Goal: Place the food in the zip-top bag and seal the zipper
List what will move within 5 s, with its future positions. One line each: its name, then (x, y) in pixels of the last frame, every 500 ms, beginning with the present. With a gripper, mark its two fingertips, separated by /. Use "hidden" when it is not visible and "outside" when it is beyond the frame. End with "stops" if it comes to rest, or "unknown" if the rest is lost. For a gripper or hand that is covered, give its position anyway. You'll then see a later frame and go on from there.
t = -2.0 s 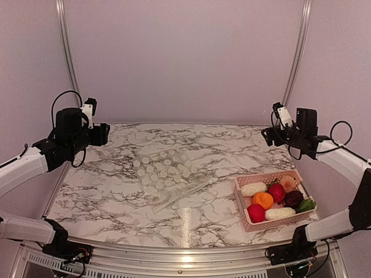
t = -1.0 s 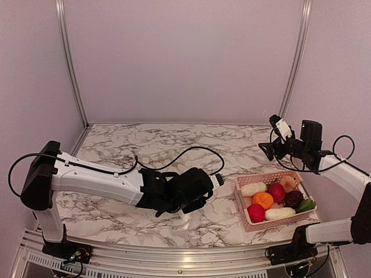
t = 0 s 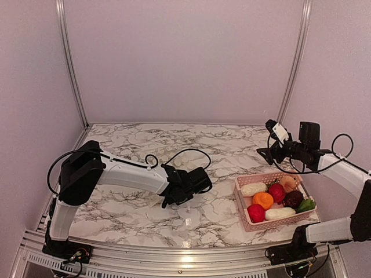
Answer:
clear zip-top bag with white dots: (166, 175) (135, 155) (132, 154) (136, 154) (142, 155) (147, 157) (152, 158) (151, 160) (151, 159) (158, 156) (171, 148)
pink plastic basket: (275, 200) (275, 200) (275, 200) (258, 192) (235, 182) (230, 180) stops
red apple: (256, 213) (256, 213) (256, 213) (237, 198) (209, 176) (202, 171) (202, 171) (203, 171) (203, 167) (201, 146) (192, 136)
red-yellow pomegranate: (277, 193) (277, 193) (277, 193) (261, 186) (241, 180) (237, 178) stops
orange: (263, 201) (263, 201) (263, 201) (247, 190) (225, 175) (220, 172) stops
white radish with green leaves: (255, 189) (255, 189) (255, 189) (244, 179) (232, 168) (230, 165) stops
white radish with green leaves: (286, 212) (286, 212) (286, 212) (265, 203) (232, 193) (224, 191) stops
peach: (288, 184) (288, 184) (288, 184) (274, 181) (258, 183) (254, 184) stops
dark purple vegetable: (293, 199) (293, 199) (293, 199) (275, 195) (249, 194) (243, 194) stops
robot's left gripper: (177, 185)/(178, 186) (154, 157)/(154, 158) (145, 157)/(145, 157) (144, 151)/(144, 151) (152, 153)/(152, 153) (159, 153)/(160, 153) (161, 153)/(162, 153) (159, 156)/(159, 156) (158, 156)/(159, 156) (164, 151)/(164, 151) (176, 140)/(176, 140)
robot's right gripper: (258, 150)/(270, 136) (266, 171)/(267, 157) (264, 178)/(264, 170) (244, 161)/(244, 160) (237, 158)/(243, 156) (223, 147)/(226, 141) (209, 172)/(214, 162) (200, 173)/(207, 161) (201, 173)/(205, 166) (205, 142)/(209, 132) (194, 138)/(193, 132)

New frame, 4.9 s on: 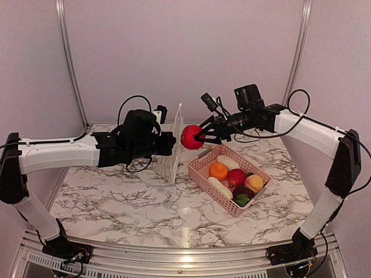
clear zip-top bag with white dots: (170, 148) (179, 146) (181, 150) (180, 145) (181, 145) (183, 148) (183, 150) (184, 147) (189, 137) (171, 137) (147, 134)
red apple: (192, 137) (186, 134) (189, 135) (206, 138) (215, 148) (221, 162) stops
robot's left gripper: (175, 141)/(175, 141) (180, 138)/(180, 138) (176, 144)/(176, 144) (176, 139)/(177, 139) (173, 143)/(174, 143) (185, 142)/(185, 142) (186, 142)/(187, 142) (181, 139)/(182, 139) (164, 131)/(164, 131) (159, 131)/(159, 131) (139, 125)/(140, 125)
robot's right gripper: (195, 138)/(195, 133) (190, 133)/(188, 131) (188, 135)/(193, 133) (197, 134)/(203, 129) (217, 164)/(226, 157) (191, 139)/(197, 134) (187, 137)/(189, 136) (192, 136)/(192, 136) (210, 131)/(210, 131) (202, 141)/(204, 138) (221, 161)/(228, 149)

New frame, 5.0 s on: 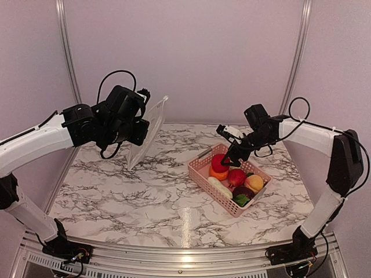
clear zip-top bag with white dots: (145, 133) (156, 148) (161, 155) (162, 156) (174, 148) (163, 147) (161, 155) (168, 155) (173, 157) (166, 151) (167, 151)
red apple: (220, 163) (220, 161) (218, 159) (197, 132) (181, 134) (180, 133) (173, 140) (164, 166) (172, 183) (163, 175) (164, 174)
robot's left gripper: (140, 127)/(141, 127) (159, 147)/(160, 147) (162, 145)/(163, 145) (169, 146)/(169, 146) (170, 138)/(171, 138) (169, 126)/(170, 126) (174, 132)/(175, 132) (173, 131)/(173, 131) (163, 140)/(163, 140) stops
robot's right gripper: (221, 163)/(229, 150) (220, 164)/(228, 152) (218, 163)/(223, 155) (199, 134)/(201, 125) (184, 135)/(185, 129) (182, 134)/(187, 129) (171, 140)/(177, 135) (166, 147)/(175, 140) (185, 136)/(193, 123) (181, 136)/(187, 131) (171, 141)/(172, 141)

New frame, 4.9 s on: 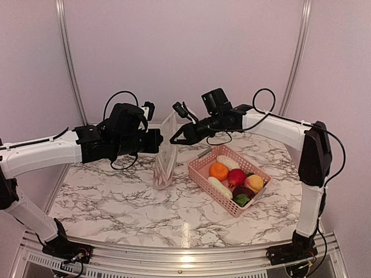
clear zip-top bag with white dots: (166, 152) (173, 145) (168, 145) (160, 146) (154, 146) (150, 145) (148, 144) (149, 149) (152, 150) (154, 150) (158, 150)
red apple: (163, 176) (172, 162) (166, 162) (153, 162) (149, 166) (145, 166) (141, 166) (144, 172) (147, 174) (149, 174) (153, 173)
red-yellow pomegranate: (237, 178) (237, 178) (237, 178) (237, 178) (237, 178) (237, 178) (237, 178) (237, 178) (237, 177) (225, 153) (196, 127)
robot's left gripper: (162, 139)/(162, 139) (147, 132)/(147, 132) (143, 121)/(143, 121) (134, 128)/(134, 129) (134, 132)/(135, 132) (134, 128)/(134, 128) (133, 125)/(133, 125) (137, 132)/(137, 133) (139, 134)/(139, 134) (142, 134)/(143, 134) (147, 133)/(147, 133)
robot's right gripper: (171, 142)/(173, 141) (190, 135)/(190, 135) (191, 141)/(191, 141) (181, 141)/(181, 141) (176, 142)/(181, 138) (200, 129)/(204, 120) (228, 168)/(231, 154) (236, 177)/(240, 161) (236, 184)/(241, 169) (230, 162)/(234, 150) (196, 132)/(196, 118)

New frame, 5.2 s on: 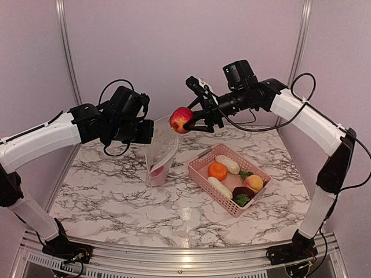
red-yellow pomegranate: (181, 120) (166, 134) (160, 156) (154, 172) stops
orange: (217, 171) (217, 171) (217, 171) (217, 171) (217, 171) (217, 171) (217, 171) (217, 171) (218, 170) (219, 165) (214, 141)
robot's right gripper: (184, 128)/(184, 115) (165, 141)/(167, 131) (164, 147)/(170, 135) (160, 151)/(168, 133) (195, 132)/(205, 113) (216, 156)/(226, 139) (219, 170)/(226, 157) (216, 173)/(223, 162) (215, 177)/(222, 166) (216, 175)/(222, 166) (215, 147)/(221, 136)

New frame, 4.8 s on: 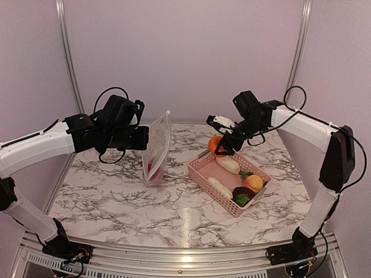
clear zip-top bag with white dots: (155, 150) (157, 150) (157, 151) (160, 154) (161, 157) (161, 162) (160, 162) (161, 159) (160, 159) (162, 158) (165, 156)
red apple: (152, 174) (152, 174) (152, 174) (155, 178) (155, 178) (156, 183) (155, 185) (155, 185) (155, 185) (158, 184) (161, 182)
red-yellow pomegranate: (154, 170) (155, 170) (155, 170) (158, 173) (159, 173) (162, 178) (160, 181) (159, 179) (159, 179) (162, 177) (165, 175)
orange: (219, 147) (206, 129) (177, 125) (165, 133) (165, 144) (163, 139) (158, 167) (159, 165) (158, 165) (161, 163) (164, 161)
robot's left gripper: (147, 139)/(147, 139) (148, 138)/(148, 138) (148, 138)/(148, 138) (151, 136)/(151, 136) (152, 138)/(153, 138) (156, 140)/(156, 140) (155, 141)/(156, 141) (154, 140)/(154, 140) (153, 141)/(154, 141) (146, 142)/(155, 141) (152, 151)/(162, 150)
robot's right gripper: (216, 153)/(223, 142) (204, 136)/(208, 124) (176, 134)/(178, 119) (165, 141)/(166, 129) (163, 153)/(167, 138) (157, 149)/(165, 131) (158, 151)/(167, 132) (171, 142)/(180, 128) (166, 145)/(172, 138) (170, 137)/(170, 137) (170, 135)/(171, 135)

